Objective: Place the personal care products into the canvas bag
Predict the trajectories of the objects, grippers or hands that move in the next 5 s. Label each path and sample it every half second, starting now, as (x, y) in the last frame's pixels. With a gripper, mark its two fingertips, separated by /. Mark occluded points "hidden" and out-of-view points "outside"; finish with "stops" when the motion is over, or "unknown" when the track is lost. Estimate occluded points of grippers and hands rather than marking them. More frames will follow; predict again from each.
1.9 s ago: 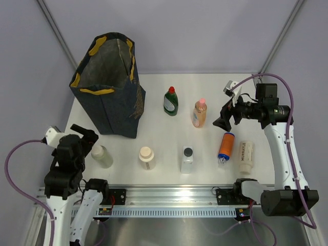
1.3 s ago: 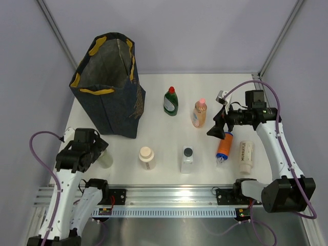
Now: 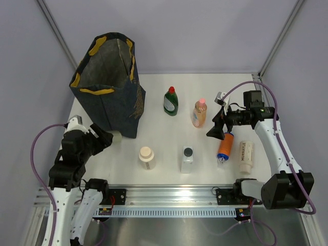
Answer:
pale green bottle: (109, 138) (121, 112) (122, 69) (116, 49) (113, 56) hidden hidden hidden (119, 84) stops
robot's left gripper: (100, 141)/(111, 135) (116, 119)/(126, 117) (116, 68)/(124, 66) (91, 36)/(103, 28) (106, 56)/(119, 53) (114, 67)/(127, 67) (117, 82)/(129, 82) (113, 73)/(129, 71) (105, 58)/(123, 55) (92, 69)/(111, 66) (88, 84)/(107, 81)
robot's right gripper: (207, 134)/(212, 121) (207, 132)/(212, 118) (206, 132)/(212, 118) (207, 134)/(212, 120) (207, 134)/(213, 120) (207, 137)/(212, 124) (207, 138)/(212, 124) (206, 132)/(212, 120) (201, 114)/(214, 108) (195, 111)/(210, 107) (197, 107)/(206, 105)

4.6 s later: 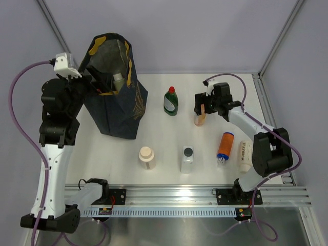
peach bottle with pink cap: (200, 113) (201, 113) (174, 84) (143, 49) (113, 65) (112, 60) (106, 66) (99, 69) (94, 69) (108, 74) (111, 84)
robot's left gripper: (91, 76)/(111, 72) (88, 85)/(108, 82) (87, 93)/(107, 92) (82, 98)/(103, 97) (82, 106)/(102, 104) (82, 107)/(103, 105) (81, 112)/(102, 109) (82, 112)/(102, 110) (81, 116)/(101, 114) (84, 118)/(104, 115) (86, 120)/(105, 118)
robot's right gripper: (195, 110)/(209, 107) (197, 109)/(206, 106) (189, 88)/(196, 83) (140, 44)/(147, 36) (108, 65)/(115, 56) (100, 55)/(107, 45) (97, 67)/(103, 56) (84, 71)/(91, 59) (83, 67)/(91, 56) (103, 78)/(109, 68) (104, 88)/(109, 78)

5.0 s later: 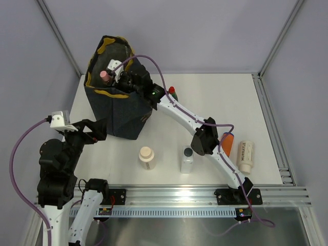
peach bottle with pink cap: (111, 85) hidden (127, 102) stops
robot's left gripper: (86, 120)/(105, 118) (89, 122)/(108, 120) (102, 122)/(119, 124) (125, 128)/(140, 132) (144, 147)/(162, 155) (140, 142)/(159, 148) (136, 148)/(154, 154) (132, 149)/(151, 151) (132, 152)/(150, 155) (135, 157)/(149, 159) (138, 153)/(151, 156)
robot's right gripper: (104, 88)/(109, 78) (108, 103)/(114, 91) (104, 85)/(112, 68) (162, 73)/(169, 53) (189, 111)/(197, 101) (192, 119)/(199, 107) (192, 120)/(199, 108) (191, 121)/(199, 110) stops

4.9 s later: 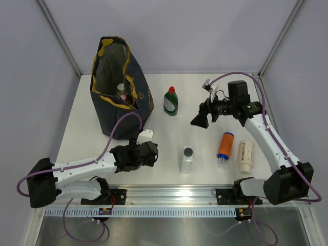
cream bottle with beige cap: hidden (152, 149) (161, 106) (131, 54) hidden hidden (118, 71) stops
green bottle with red cap: (171, 102) (171, 102) (171, 102) (171, 102) (171, 102) (171, 102) (171, 102) (170, 102) (173, 100) (184, 93) (150, 62)
robot's left gripper: (137, 153)/(151, 157) (145, 145)/(158, 151) (152, 105)/(167, 112) (98, 48)/(115, 46) (103, 68)/(117, 67) (109, 73)/(126, 71) (98, 56)/(118, 53) (101, 76)/(119, 75) (141, 90)/(156, 97) (145, 90)/(160, 98) (119, 74)/(138, 83)
robot's right gripper: (191, 123)/(199, 112) (191, 123)/(199, 112) (191, 123)/(199, 113) (192, 126)/(199, 115) (192, 126)/(199, 115) (188, 119)/(195, 110) (173, 105)/(183, 96) (164, 103)/(172, 97) (170, 101)/(176, 98) (182, 84)/(186, 85) (142, 48)/(145, 49)

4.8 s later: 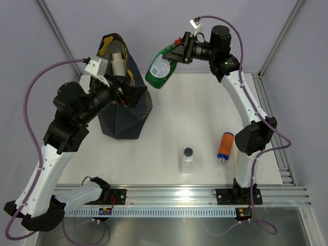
cream bottle with beige cap: (118, 70) (118, 70) (121, 68) hidden (125, 86) stops
green bottle with red cap: (163, 65) (122, 56) (117, 76) hidden hidden hidden hidden hidden hidden hidden hidden
clear bottle with dark cap: (187, 159) (187, 159) (187, 159) (187, 159) (187, 159) (187, 159) (187, 159) (186, 159) (181, 152) (167, 110) (130, 68)
robot's left gripper: (128, 78)/(146, 86) (111, 77)/(131, 85) (105, 87)/(125, 94) (104, 93)/(124, 100) (101, 94)/(121, 100) (144, 104)/(159, 115) (178, 144)/(197, 150) (179, 151)/(197, 157) (183, 150)/(192, 153) (162, 106)/(171, 108) (117, 49)/(125, 45)
robot's right gripper: (162, 57)/(166, 58) (122, 46)/(126, 48) (110, 79)/(116, 75) (106, 78)/(116, 68) (112, 65)/(121, 51) (180, 96)/(185, 83) (216, 114)/(232, 112) (221, 115)/(238, 116) (221, 116)/(238, 117) (215, 118)/(230, 115) (212, 115)/(226, 114)

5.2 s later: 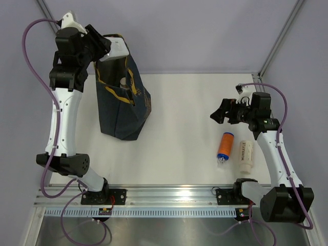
cream bottle with beige cap: (124, 85) hidden (125, 84) (129, 97) hidden hidden hidden hidden hidden hidden hidden
clear bottle with dark cap: (113, 49) (113, 65) hidden hidden hidden hidden hidden hidden hidden hidden hidden
orange and blue pump bottle: (225, 147) (225, 147) (225, 147) (225, 147) (225, 147) (224, 146) (214, 135) (183, 95) (152, 54) (127, 57) (124, 83)
dark canvas bag with yellow handles: (121, 89) (121, 90) (123, 91) (126, 94) stops
robot's left gripper: (101, 46)/(109, 41) (104, 61)/(113, 57) (104, 54)/(121, 48) (98, 63)/(117, 63) (102, 91)/(120, 93) (101, 94)/(119, 96) (101, 95)/(118, 97) (101, 93)/(118, 95) (94, 91)/(112, 93) (92, 94)/(110, 95) (98, 98)/(115, 99)
robot's right gripper: (211, 116)/(225, 114) (210, 115)/(223, 111) (214, 120)/(228, 119) (223, 134)/(237, 132) (221, 139)/(236, 142) (215, 142)/(231, 145) (214, 137)/(225, 140) (202, 93)/(209, 95) (151, 41)/(155, 40) (124, 48)/(131, 44) (119, 91)/(123, 82)

